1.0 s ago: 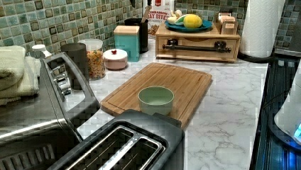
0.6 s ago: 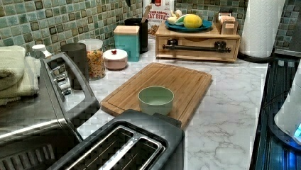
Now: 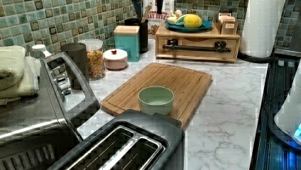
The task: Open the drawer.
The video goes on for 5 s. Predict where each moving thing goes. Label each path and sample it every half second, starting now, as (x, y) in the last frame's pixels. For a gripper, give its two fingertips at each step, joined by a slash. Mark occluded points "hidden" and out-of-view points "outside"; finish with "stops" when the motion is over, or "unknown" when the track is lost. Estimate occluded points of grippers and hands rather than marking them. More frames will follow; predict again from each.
black robot gripper: (140, 16)/(159, 13) (162, 29)/(171, 22) (174, 30)/(180, 21) (187, 35)/(189, 25) (190, 40)/(191, 28) (190, 43)/(191, 31) (190, 46)/(191, 34) (189, 51)/(191, 39) (187, 58)/(190, 45) (187, 61)/(189, 48) (189, 62)/(191, 49)

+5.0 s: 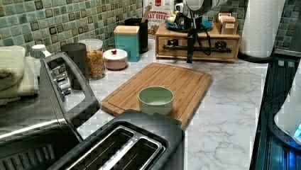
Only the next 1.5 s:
wooden drawer with black handle: (197, 42) (198, 47) (198, 52) (198, 56)
black robot gripper: (189, 62)/(191, 49) (189, 67)/(191, 54) (187, 75)/(189, 61) (185, 82)/(188, 67)

